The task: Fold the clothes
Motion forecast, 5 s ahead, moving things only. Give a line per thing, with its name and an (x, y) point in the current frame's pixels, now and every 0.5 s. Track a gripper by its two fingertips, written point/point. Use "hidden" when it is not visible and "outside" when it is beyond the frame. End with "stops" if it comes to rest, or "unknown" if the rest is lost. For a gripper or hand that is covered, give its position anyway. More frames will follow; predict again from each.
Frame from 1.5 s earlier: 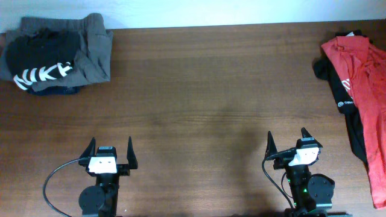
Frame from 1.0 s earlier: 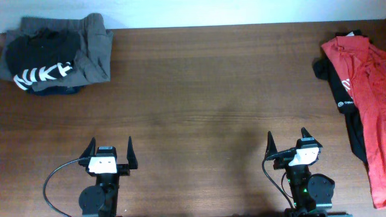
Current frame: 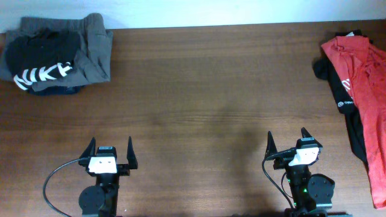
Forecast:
robot's right gripper: (270, 132)/(302, 129) (270, 132)/(302, 129) (270, 132)/(302, 129) (270, 132)/(302, 129) (263, 133)/(295, 122) (270, 129)/(304, 118) (287, 86)/(324, 83) (328, 79)/(362, 83) (345, 58)/(379, 63) (349, 60)/(378, 65) (339, 69)/(364, 75)

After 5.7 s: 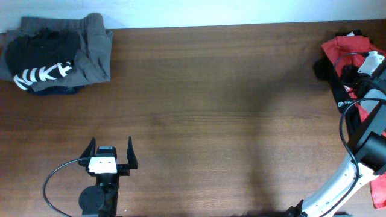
red soccer T-shirt: (368, 93) (367, 92) (337, 93) (298, 93) (257, 98) (233, 104) stops
black garment with small white logo: (351, 98) (350, 97) (321, 92) (285, 88) (250, 97) (229, 105) stops
robot's right gripper: (344, 68)/(355, 71) (344, 70)/(344, 70) (293, 52)/(293, 52) (241, 65)/(241, 65) (202, 87)/(202, 87) (173, 108)/(177, 105) (215, 91)/(242, 84) (261, 97)/(289, 109) (298, 114)/(321, 134) (323, 127)/(340, 151) (316, 139)/(332, 163)

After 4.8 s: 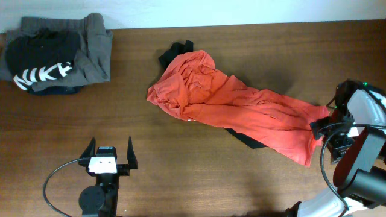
red soccer T-shirt: (233, 104) (233, 104) (233, 104) (233, 104) (233, 104) (233, 104) (232, 104) (231, 104) (222, 103) (205, 103) (189, 104)
robot's right gripper: (317, 140)/(333, 164) (306, 132)/(323, 156) (294, 129)/(312, 151) (306, 127)/(326, 147) (313, 116)/(336, 135) (301, 118)/(323, 134) (303, 123)/(317, 134) (307, 127)/(307, 127) (291, 107)/(291, 107) (224, 109)/(224, 109) (158, 133)/(158, 133)

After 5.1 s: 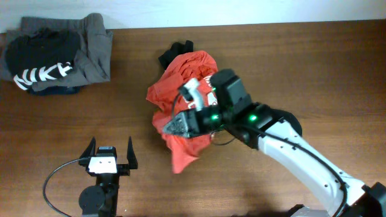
red soccer T-shirt: (185, 104) (186, 112) (186, 113) (186, 113) (186, 113) (186, 113) (192, 114) (231, 117) (262, 120) stops
black garment with small white logo: (229, 105) (229, 105) (229, 105) (229, 105) (229, 105) (229, 105) (239, 105) (281, 110) (311, 116) stops
robot's right gripper: (164, 129)/(170, 128) (219, 107)/(243, 113) (242, 109)/(268, 114) (239, 116)/(264, 120) (241, 116)/(263, 120) (252, 117)/(259, 118) (261, 116)/(261, 116) (316, 122)/(316, 122) (332, 106)/(348, 118) (290, 87)/(317, 97) (283, 101)/(292, 104)

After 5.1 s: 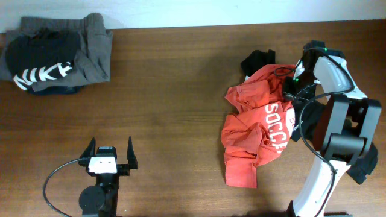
red soccer T-shirt: (261, 121) (255, 121) (238, 126) (231, 122) (223, 118) stops
black garment with small white logo: (311, 117) (309, 116) (304, 116) (304, 116) (304, 116) (304, 115) (303, 115) (352, 123) (358, 127) (362, 130) (362, 130)
robot's right gripper: (284, 102)/(286, 102) (275, 94)/(275, 94) (220, 90)/(221, 90) (232, 87)/(259, 90) (255, 88)/(280, 92) (253, 96)/(278, 99) (268, 96)/(269, 96) (334, 102)/(337, 103) (338, 78)/(364, 95) (291, 64)/(320, 73) (255, 79)/(287, 81)

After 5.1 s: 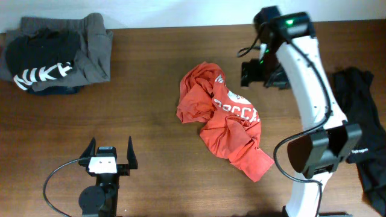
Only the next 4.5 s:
red soccer T-shirt: (223, 118) (223, 118) (223, 118) (222, 117) (210, 117) (185, 118) (174, 119) (174, 119) (174, 119) (176, 115)
robot's right gripper: (248, 87)/(280, 88) (189, 110)/(215, 100) (187, 118)/(208, 104) (192, 118)/(203, 110) (179, 107)/(179, 107) (144, 113)/(153, 108) (182, 110)/(208, 104) (184, 123)/(209, 114) (184, 131)/(201, 120) (203, 119)/(203, 119)

